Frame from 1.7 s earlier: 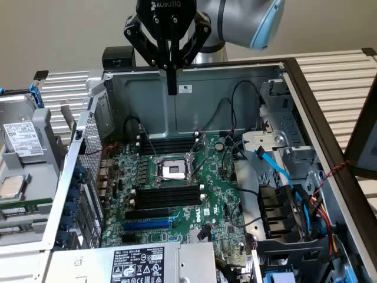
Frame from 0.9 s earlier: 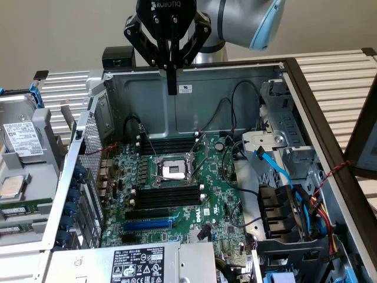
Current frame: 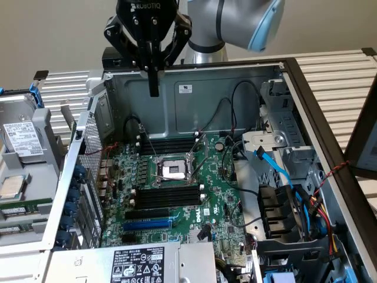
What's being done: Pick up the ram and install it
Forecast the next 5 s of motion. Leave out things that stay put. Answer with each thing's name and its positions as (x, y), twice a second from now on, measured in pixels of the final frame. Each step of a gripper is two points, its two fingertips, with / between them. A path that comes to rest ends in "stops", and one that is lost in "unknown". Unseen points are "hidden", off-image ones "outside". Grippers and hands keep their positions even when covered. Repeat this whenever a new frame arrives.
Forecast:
black two-finger gripper: (152, 97)/(157, 97) (138, 99)/(142, 99) (123, 101)/(128, 101) (109, 103)/(114, 103) (95, 106)/(100, 106) (81, 109)/(86, 108) (68, 112)/(72, 111) (54, 116)/(59, 115) (41, 119)/(46, 118) (28, 123)/(33, 121) (15, 126)/(19, 124)

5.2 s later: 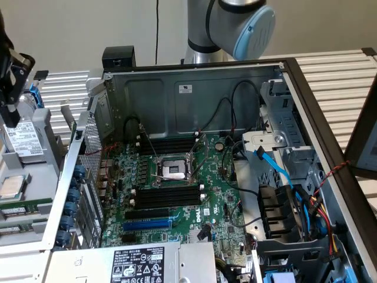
black two-finger gripper: (10, 127)/(14, 126) (4, 131)/(6, 129) (0, 134)/(0, 132) (0, 134)/(0, 132) (0, 135)/(0, 133) (0, 137)/(0, 134) (0, 138)/(0, 136) (0, 140)/(0, 137) (0, 142)/(0, 139) (0, 144)/(1, 141) (0, 146)/(2, 143)

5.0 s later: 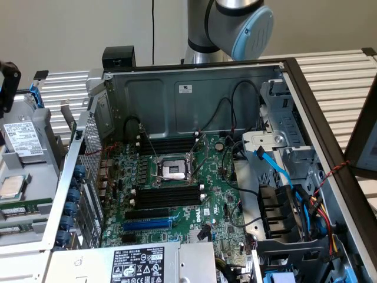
black two-finger gripper: (0, 146)/(2, 143) (0, 148)/(3, 145) (0, 150)/(4, 148) (1, 153)/(5, 150) (3, 157)/(7, 154) (4, 162)/(9, 156) (2, 171)/(13, 157) (0, 180)/(15, 158) (2, 184)/(16, 163) (4, 189)/(17, 167) (5, 194)/(18, 173)

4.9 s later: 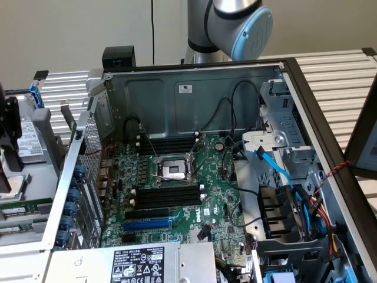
black two-finger gripper: (5, 192)/(18, 171) (6, 199)/(17, 179) (6, 206)/(17, 187) (7, 214)/(16, 195) (11, 218)/(18, 201) (16, 222)/(22, 206) (19, 226)/(24, 209) (22, 228)/(26, 212) (24, 231)/(27, 215) stops

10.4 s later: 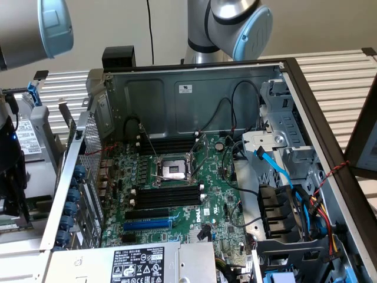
green RAM stick: (20, 223) (20, 223) (20, 221) (18, 216) (17, 211) (16, 206) (14, 200) (11, 188) (8, 177) (7, 167) (5, 156)
black two-finger gripper: (22, 226)/(23, 222) (22, 226)/(23, 222) (21, 224)/(22, 220) (18, 218)/(20, 215) (16, 213)/(18, 209) (13, 207)/(15, 204) (10, 201)/(12, 197) (5, 190)/(7, 186) (2, 179)/(4, 176) (1, 169)/(2, 165) (1, 158)/(1, 155)

